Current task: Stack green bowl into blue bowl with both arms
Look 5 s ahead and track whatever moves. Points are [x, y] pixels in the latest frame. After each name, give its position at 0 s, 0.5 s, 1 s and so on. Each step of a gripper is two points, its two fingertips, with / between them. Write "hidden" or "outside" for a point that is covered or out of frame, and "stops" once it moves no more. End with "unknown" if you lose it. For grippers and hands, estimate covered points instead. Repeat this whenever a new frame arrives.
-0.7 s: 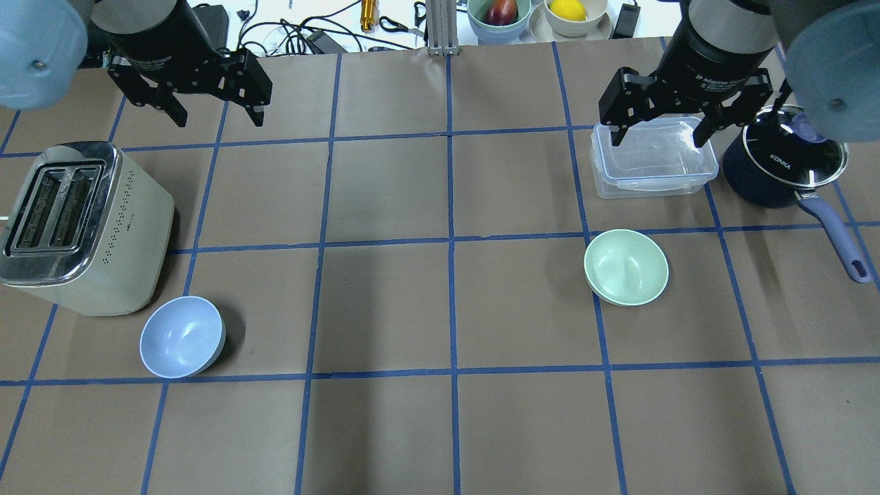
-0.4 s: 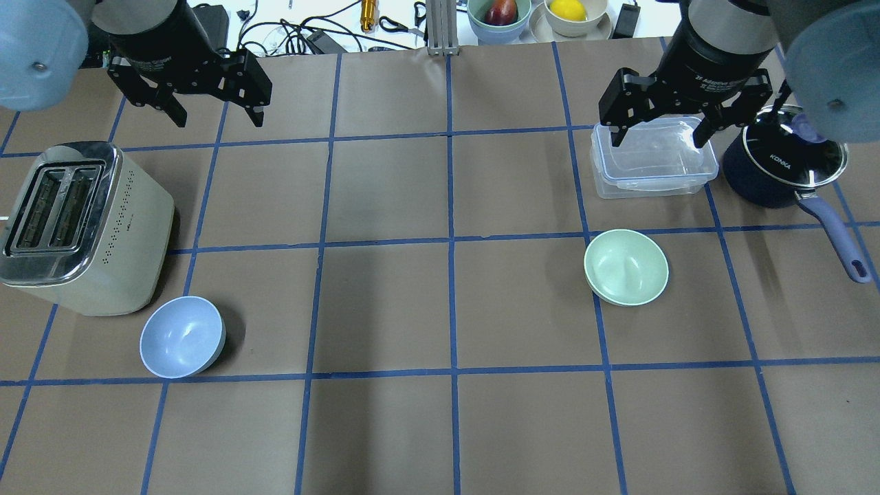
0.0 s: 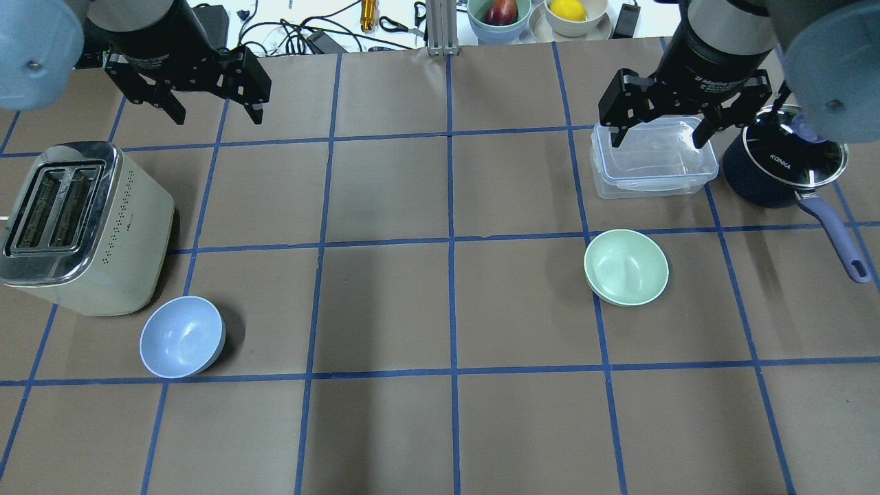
blue bowl: [183, 338] [183, 338] [183, 338] [183, 338] [183, 338] [183, 338] [183, 338] [183, 338] [185, 340] [212, 320] [301, 273]
robot's left gripper: [185, 119]/[256, 118] [180, 119]/[252, 119] [176, 129]/[249, 128] [184, 138]/[255, 136] [179, 170]/[246, 170] [179, 277]/[236, 271] [198, 338]/[249, 328] [200, 348]/[246, 340] [211, 350]/[232, 347] [244, 318]/[247, 318] [349, 252]/[352, 251]

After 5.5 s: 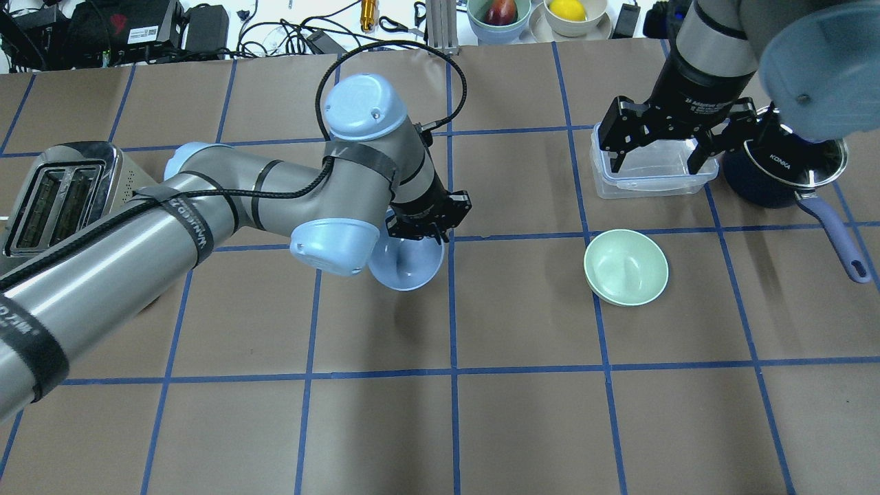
blue bowl: [406, 253] [437, 243] [444, 238] stops
green bowl: [626, 267] [626, 267] [626, 267] [626, 267] [610, 242] [555, 201] [484, 198] [442, 222] [444, 232] stops
robot's left gripper: [441, 237]/[443, 236] [470, 228]/[472, 228] [458, 214]/[482, 206] [370, 182]/[425, 173] [220, 150]/[282, 150] [184, 150]/[251, 152] [192, 157]/[260, 162] stops
robot's right gripper: [619, 167]/[690, 168] [641, 209]/[701, 210] [649, 253]/[701, 255] [650, 275]/[678, 277] [657, 260]/[659, 260] [594, 200]/[597, 201] [504, 212]/[507, 213] [480, 231]/[483, 232] [475, 231]/[490, 234] [478, 191]/[534, 197] [514, 161]/[583, 159]

